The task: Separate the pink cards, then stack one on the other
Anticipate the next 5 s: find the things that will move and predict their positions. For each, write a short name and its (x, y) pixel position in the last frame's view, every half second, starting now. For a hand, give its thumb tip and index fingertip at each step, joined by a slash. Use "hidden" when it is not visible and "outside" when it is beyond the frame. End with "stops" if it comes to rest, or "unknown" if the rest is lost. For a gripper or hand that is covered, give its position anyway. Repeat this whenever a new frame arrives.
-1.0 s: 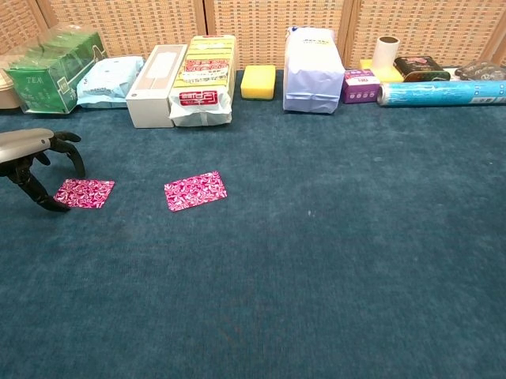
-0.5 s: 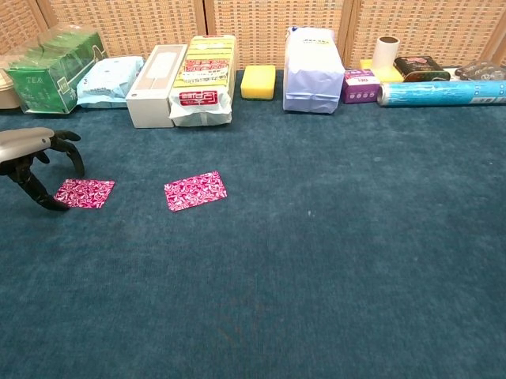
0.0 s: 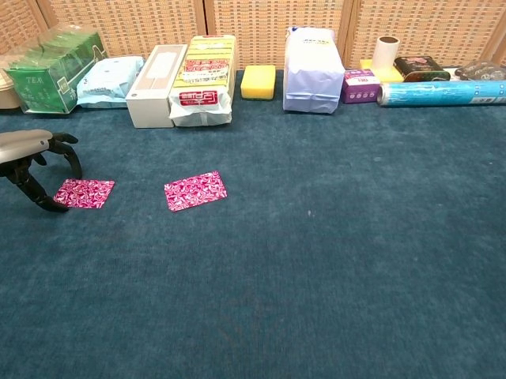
pink patterned card: (84, 193) (81, 194) (91, 182) (127, 171) (162, 175) (184, 178) (191, 182) (188, 186) (191, 182) (194, 184) (195, 190)
black and silver robot hand: (67, 209)/(80, 178) (64, 208)/(79, 178) (71, 193)/(86, 165) (108, 184)/(117, 159) (146, 188)/(149, 165) (171, 191)/(168, 170) (183, 193)/(175, 173) (181, 197)/(172, 177) (186, 188)/(174, 174) (190, 193)/(176, 176) (188, 198)/(177, 177)

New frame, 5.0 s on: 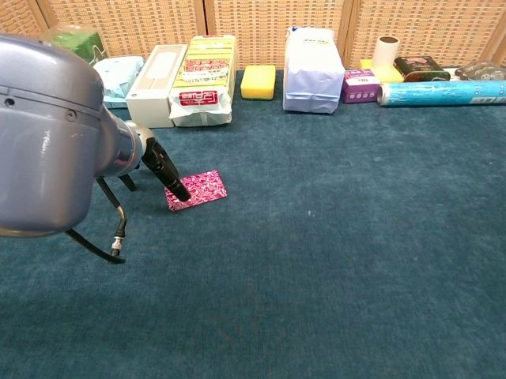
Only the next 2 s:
black and silver robot hand: (188, 198)/(177, 177) (184, 189)/(174, 164) (144, 136)/(138, 71) outside outside

